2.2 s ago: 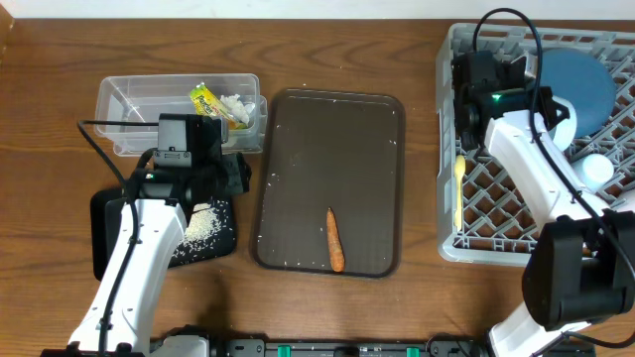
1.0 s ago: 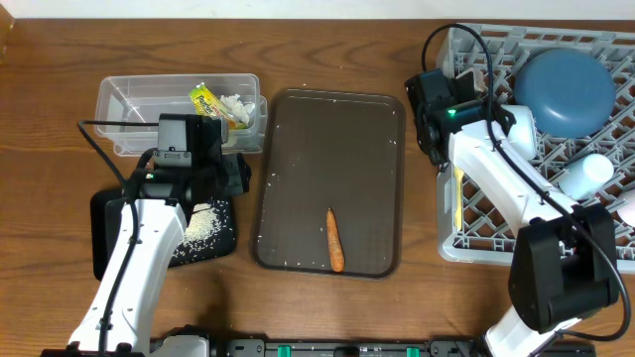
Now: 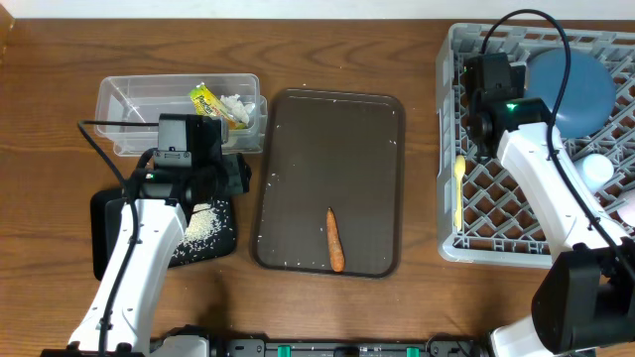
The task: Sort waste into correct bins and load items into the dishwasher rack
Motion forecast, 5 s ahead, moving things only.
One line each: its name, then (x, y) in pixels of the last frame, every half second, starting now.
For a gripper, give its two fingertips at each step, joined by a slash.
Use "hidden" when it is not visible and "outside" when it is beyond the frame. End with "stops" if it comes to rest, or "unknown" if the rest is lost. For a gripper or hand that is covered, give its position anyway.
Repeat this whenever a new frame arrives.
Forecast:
orange carrot: (334, 241) (334, 241) (334, 241) (334, 241) (334, 241) (334, 241) (334, 241) (334, 241) (335, 240) (281, 213) (195, 216)
robot's left gripper: (229, 173)/(249, 170) (229, 173)/(249, 170) (229, 173)/(249, 170) (229, 176)/(249, 173) (229, 177)/(249, 174) (235, 178)/(255, 175) (294, 202)/(314, 202) (329, 240)/(349, 239) (341, 250)/(345, 249) (282, 221)/(287, 219) (169, 215)/(173, 211)
robot's right gripper: (506, 125)/(534, 125) (488, 112)/(524, 114) (491, 109)/(531, 112) (457, 121)/(491, 121) (369, 183)/(397, 172) (351, 196)/(379, 185) (384, 150)/(418, 143) (392, 115)/(429, 110) (393, 118)/(430, 112) (395, 118)/(433, 111) (398, 117)/(436, 111)

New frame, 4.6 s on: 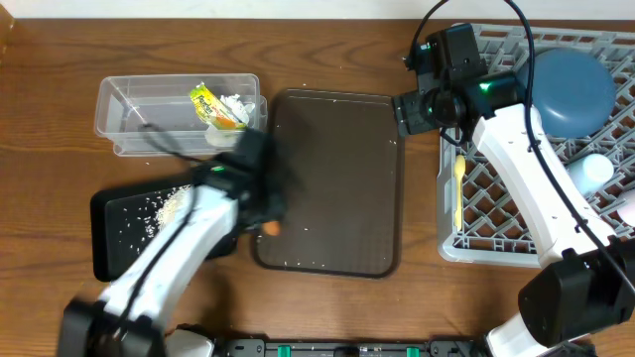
orange carrot: (268, 206) (176, 218) (144, 210) (150, 190) (155, 176) (162, 171) hidden hidden hidden hidden hidden
black tray with rice: (164, 224) (164, 224) (163, 222) (161, 216) (160, 206) (162, 201) stops
robot's left gripper: (261, 213)/(266, 211) (154, 220)/(158, 216) (148, 223)/(151, 219) (156, 193)/(158, 188) (163, 174)/(166, 169) (168, 181)/(178, 166) (155, 180)/(176, 154) (199, 191)/(236, 179) (186, 211)/(228, 201) (178, 205)/(221, 195) (153, 209)/(203, 201)
robot's right gripper: (397, 117)/(434, 111) (398, 118)/(436, 111) (399, 121)/(437, 115) (400, 123)/(437, 117) (401, 125)/(437, 118) (401, 126)/(438, 119) (400, 124)/(442, 117) (380, 95)/(427, 89) (453, 115)/(502, 123) (460, 105)/(511, 111) (490, 107)/(545, 115)

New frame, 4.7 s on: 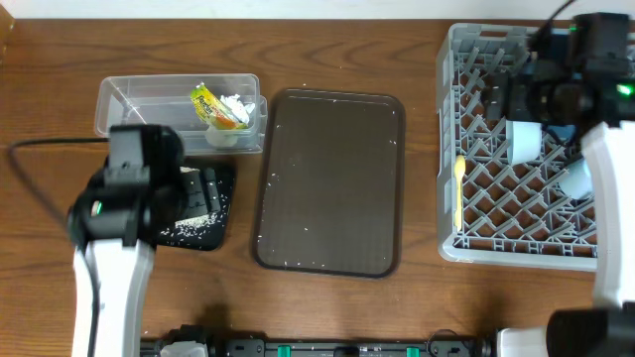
robot's left gripper: (167, 193)/(213, 185) (147, 226)/(203, 215) stops
robot's right gripper: (483, 97)/(537, 105) (493, 141)/(547, 153) (483, 207)/(534, 223) (478, 231)/(529, 249) (478, 232)/(529, 249) (482, 231)/(533, 248) (491, 230)/(545, 246) (494, 188)/(547, 196) (483, 197)/(534, 204) stops

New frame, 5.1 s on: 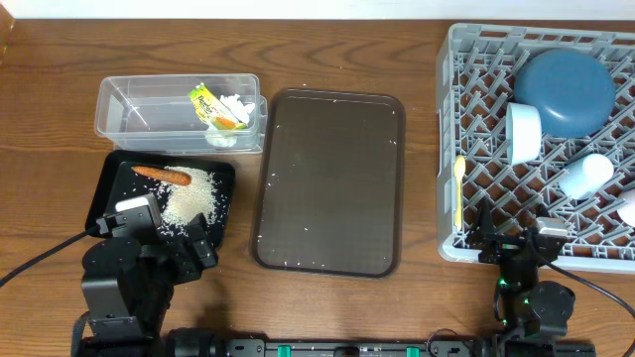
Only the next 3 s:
robot's left gripper: (145, 229)/(202, 216) (145, 229)/(202, 216) (158, 226)/(210, 215) (167, 208)/(217, 201) stops

